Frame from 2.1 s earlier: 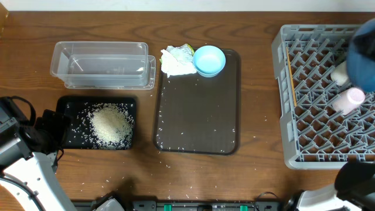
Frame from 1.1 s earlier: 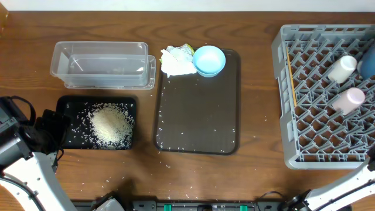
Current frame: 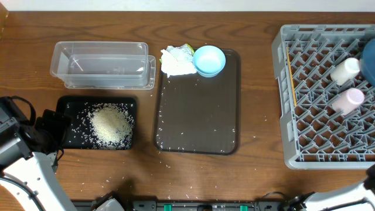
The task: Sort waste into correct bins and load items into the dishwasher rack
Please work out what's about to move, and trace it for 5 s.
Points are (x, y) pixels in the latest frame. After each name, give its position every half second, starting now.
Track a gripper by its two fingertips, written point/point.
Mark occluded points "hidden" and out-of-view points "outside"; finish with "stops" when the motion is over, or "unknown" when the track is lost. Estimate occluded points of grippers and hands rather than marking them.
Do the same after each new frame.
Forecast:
dark blue plate: (371, 62) (373, 66) (373, 69) hidden (374, 68) (374, 68) (370, 56) (371, 70) (373, 78) (373, 81) (373, 81)
robot's right gripper: outside outside (372, 54)/outside (367, 62)/outside outside outside outside outside outside outside outside

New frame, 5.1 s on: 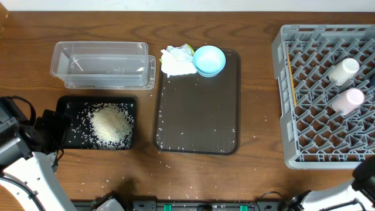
dark blue plate: (373, 81) (373, 82) (372, 92) hidden hidden (371, 94) (371, 94) (371, 94) (371, 94) hidden (371, 94)
light blue bowl: (209, 61) (209, 61) (209, 61) (209, 61) (209, 61) (209, 61) hidden hidden (234, 68) (294, 36) (305, 40)
robot's right gripper: outside outside outside (354, 16)/(366, 41) (213, 46)/(241, 41) (190, 62)/(210, 54) (200, 77)/(211, 72) (208, 88)/(210, 86) (214, 69)/(214, 69) (300, 34)/(300, 34) (305, 36)/(305, 36)

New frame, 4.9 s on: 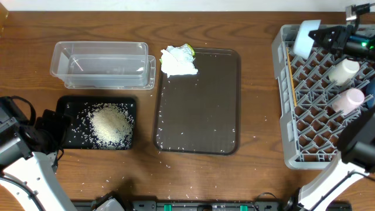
light blue bowl: (306, 39) (299, 46) (305, 52) (311, 57) (311, 57) (311, 57) (311, 57) (311, 57) (305, 64) stops
robot's right gripper: (308, 34)/(308, 34) (304, 43)/(304, 43) (324, 54)/(324, 60) (361, 49)/(363, 55) (335, 27)/(336, 27) (318, 45)/(318, 45) (313, 59)/(313, 59) (317, 38)/(317, 38) (310, 61)/(310, 61) (294, 41)/(306, 51) (226, 56)/(253, 58)

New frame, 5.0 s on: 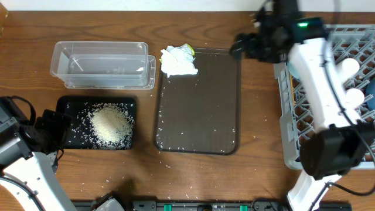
crumpled white napkin: (178, 61) (178, 61) (178, 61) (178, 61) hidden hidden (178, 61) hidden hidden hidden (103, 67)
robot's left gripper: (55, 152)/(67, 119) (56, 152)/(67, 119) (64, 152)/(75, 120) (131, 106)/(150, 91) (164, 69)/(193, 67) (170, 54)/(195, 60) (176, 64)/(194, 69) (184, 78)/(185, 78) (186, 63)/(186, 63) (113, 43)/(117, 41) (113, 54)/(128, 45)
robot's right gripper: (226, 56)/(253, 58) (260, 62)/(291, 67) (303, 64)/(332, 77) stops

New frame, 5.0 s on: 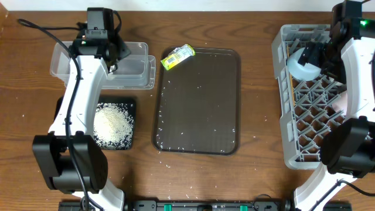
yellow-green wrapper: (178, 57) (178, 57) hidden (179, 57) hidden (118, 53) (117, 61) (116, 67) stops
robot's left gripper: (113, 54)/(128, 45) (169, 31)/(191, 35) (172, 46)/(190, 55) (175, 54)/(186, 60) (178, 50)/(179, 50) (119, 35)/(120, 35) (102, 56)/(115, 39) (86, 99)/(102, 79) (71, 171)/(92, 145) (69, 194)/(91, 172) (95, 141)/(125, 137)

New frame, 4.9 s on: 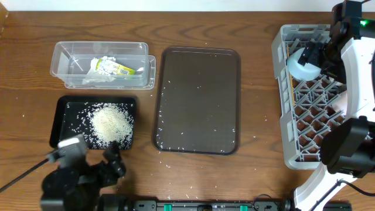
robot's left gripper: (88, 149)/(119, 141) (104, 126)/(133, 125) (103, 118)/(131, 117) (100, 120)/(128, 117) stops
robot's right gripper: (304, 65)/(334, 78) (304, 65)/(334, 78) (304, 65)/(334, 78) (304, 65)/(334, 78) (304, 65)/(334, 78) (304, 65)/(334, 78) (309, 61)/(340, 74) (336, 53)/outside (299, 94)/(334, 100) (282, 111)/(313, 113) (274, 117)/(303, 115)

